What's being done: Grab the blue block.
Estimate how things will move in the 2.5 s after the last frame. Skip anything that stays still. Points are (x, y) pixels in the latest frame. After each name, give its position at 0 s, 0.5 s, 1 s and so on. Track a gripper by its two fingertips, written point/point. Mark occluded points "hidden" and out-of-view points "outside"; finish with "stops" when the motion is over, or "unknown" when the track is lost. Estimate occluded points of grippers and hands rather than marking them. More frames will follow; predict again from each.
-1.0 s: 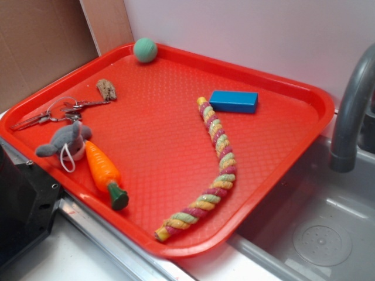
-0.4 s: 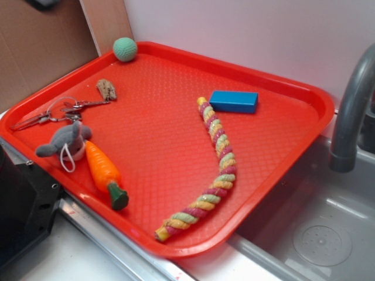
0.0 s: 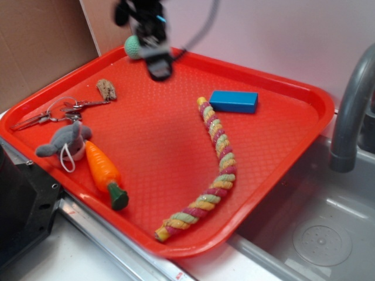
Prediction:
blue block: (234, 102) (234, 102) (234, 102) (217, 95) (133, 57) (48, 19)
robot's right gripper: (156, 36)/(164, 67) (216, 56)/(216, 82) (236, 88)/(237, 115) (232, 94)/(234, 116) (169, 58)/(177, 75) (52, 15)/(76, 17)

